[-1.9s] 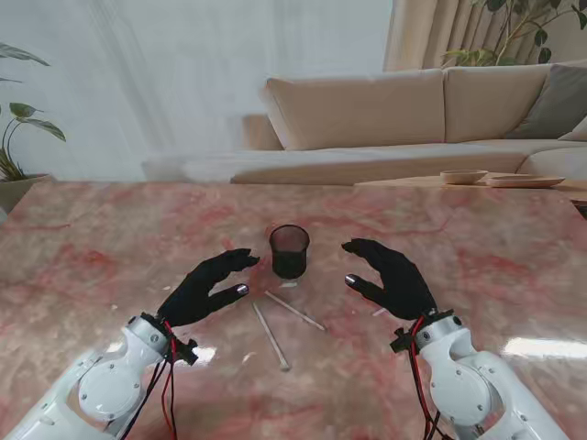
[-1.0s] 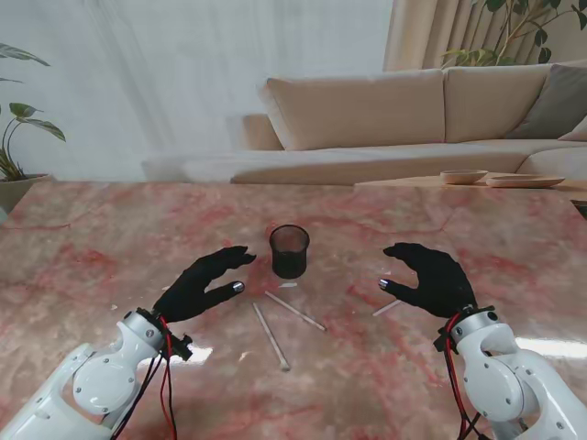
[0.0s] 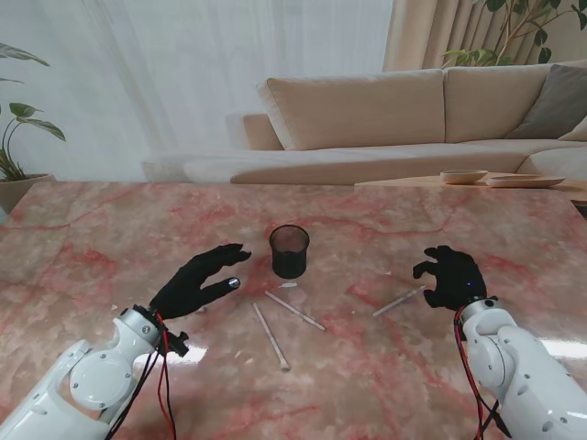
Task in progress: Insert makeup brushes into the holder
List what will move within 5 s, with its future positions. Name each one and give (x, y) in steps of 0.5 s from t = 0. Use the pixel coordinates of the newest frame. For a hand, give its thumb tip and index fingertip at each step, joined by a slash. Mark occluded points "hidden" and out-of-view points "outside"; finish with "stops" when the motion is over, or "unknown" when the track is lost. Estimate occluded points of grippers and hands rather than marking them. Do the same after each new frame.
right hand: (426, 292)/(416, 276) (424, 291)/(418, 281) (422, 290)/(418, 284) stops

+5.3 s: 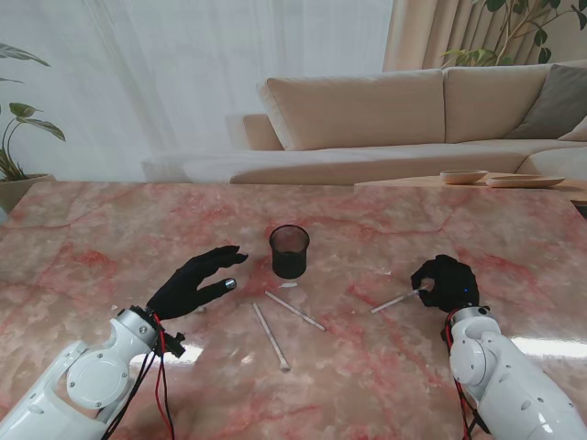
white makeup brush: (399, 299) (400, 297) (398, 297) (392, 300) (389, 292) (383, 285) (371, 278) (372, 279) (367, 279) (356, 276) (348, 274)
left hand: (234, 283)/(246, 256) (234, 284)/(246, 257) (234, 285)/(245, 258) (233, 285)/(245, 258) (232, 285)/(244, 257) (235, 281)/(249, 253) (247, 270)/(262, 243) (270, 256)/(283, 228) (279, 257)/(291, 231) (293, 268)/(305, 241) (310, 276)/(322, 251)
right hand: (420, 292)/(415, 288) (424, 293)/(420, 288) (425, 297)/(421, 292) (420, 298)/(416, 293) (418, 290)/(414, 285) (412, 284)/(408, 278) (401, 277)/(398, 269) (389, 271)/(387, 264) (382, 268)/(383, 261) (376, 264)/(378, 257) (369, 262)/(371, 256)

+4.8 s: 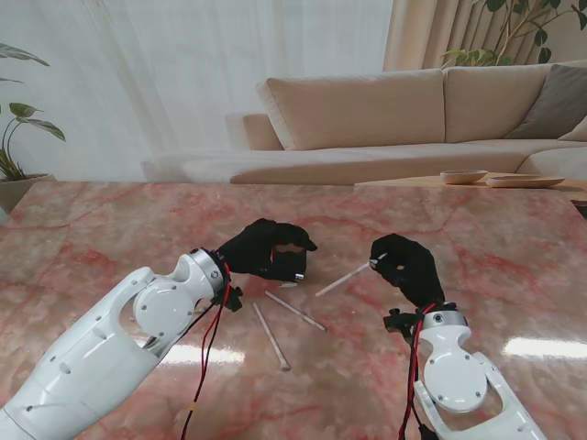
white makeup brush: (350, 275) (345, 272) (339, 272) (336, 273) (335, 275) (334, 278) (334, 273) (335, 270) (322, 242) (297, 210) (288, 212)
left hand: (303, 276)/(316, 248) (322, 276)/(333, 257) (327, 279)/(338, 263) (330, 282)/(339, 273) (330, 284)/(335, 277) (331, 286)/(331, 278) (331, 279)/(330, 272) (331, 278)/(329, 269) (320, 249)/(317, 241) (298, 218)/(292, 213) (290, 218)/(284, 213)
right hand: (371, 263)/(373, 257) (366, 261)/(368, 255) (360, 260)/(362, 253) (357, 260)/(358, 254) (356, 261)/(357, 255) (354, 263)/(355, 257) (356, 261)/(356, 255) (357, 258)/(349, 238) (359, 256)/(358, 224) (361, 263)/(361, 235) (357, 269)/(357, 241)

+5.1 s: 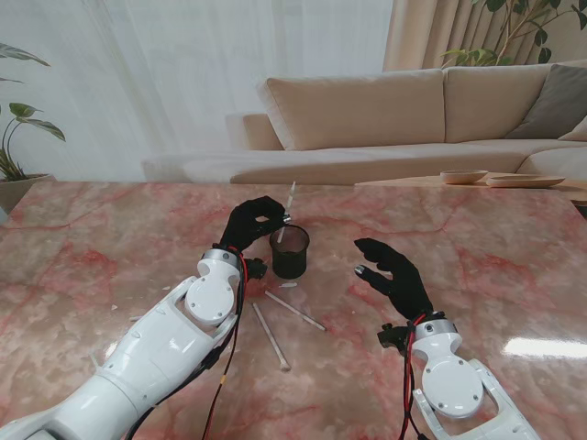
white makeup brush: (287, 212) (295, 211) (300, 211) (296, 216) (294, 245) stops
left hand: (289, 218)/(283, 214) (297, 217)/(292, 213) (303, 217)/(297, 212) (299, 224)/(293, 217) (295, 231)/(297, 222) (292, 231)/(296, 218) (277, 232)/(284, 208) (255, 258)/(265, 221) (242, 280)/(251, 238) (238, 286)/(246, 244) (235, 287)/(243, 246)
right hand: (357, 269)/(356, 242) (360, 273)/(358, 247) (363, 276)/(360, 249) (362, 276)/(360, 250) (362, 275)/(360, 250) (362, 275)/(360, 250) (359, 278)/(359, 252) (352, 293)/(356, 261) (340, 311)/(345, 278) (327, 327)/(331, 300) (317, 339)/(321, 318)

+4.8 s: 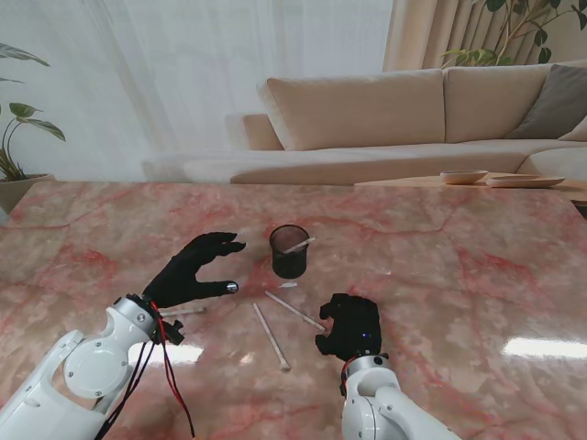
white makeup brush: (295, 311) (297, 310) (297, 310) (296, 310) (293, 312) (290, 317) (293, 321) (300, 320) (308, 314) (313, 303) (313, 296)
left hand: (236, 287)/(244, 246) (234, 288)/(242, 246) (232, 288)/(240, 247) (231, 287)/(239, 246) (230, 286)/(238, 245) (231, 285)/(238, 245) (231, 284)/(238, 245) (231, 284)/(239, 245) (234, 284)/(241, 246) (241, 283)/(248, 246) (249, 283)/(257, 250)
right hand: (318, 339)/(323, 315) (316, 339)/(318, 323) (315, 335)/(316, 322) (318, 329)/(316, 319) (317, 325)/(316, 317) (317, 324)/(316, 317) (321, 324)/(320, 317) (329, 323)/(328, 316) (336, 315)/(334, 308) (343, 301)/(340, 294) (343, 290)/(338, 283)

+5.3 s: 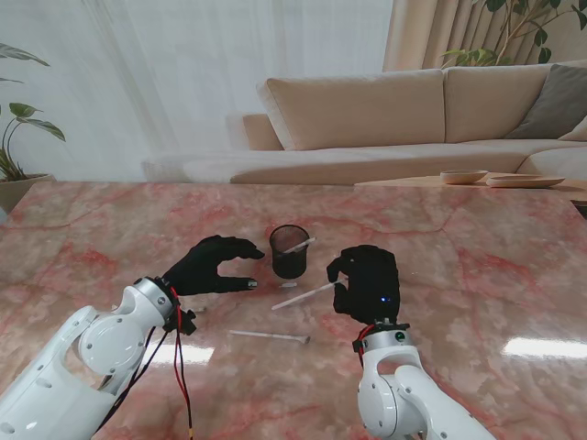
white makeup brush: (308, 294) (293, 290) (282, 286) (275, 285) (274, 287) (274, 287) (275, 285) (276, 280) (278, 272) (281, 256) (287, 238)
left hand: (255, 284)/(263, 255) (265, 279)/(271, 258) (272, 281)/(277, 266) (275, 286)/(279, 275) (275, 291)/(275, 282) (276, 292)/(273, 283) (277, 290)/(274, 281) (278, 286)/(276, 277) (279, 278)/(277, 269) (280, 263)/(276, 254) (281, 247)/(276, 240)
right hand: (338, 286)/(332, 279) (322, 277)/(316, 265) (311, 270)/(303, 257) (303, 268)/(294, 260) (301, 268)/(291, 261) (300, 268)/(290, 261) (298, 267)/(287, 259) (296, 266)/(284, 247) (294, 268)/(284, 227) (295, 272)/(295, 222) (301, 271)/(305, 221)

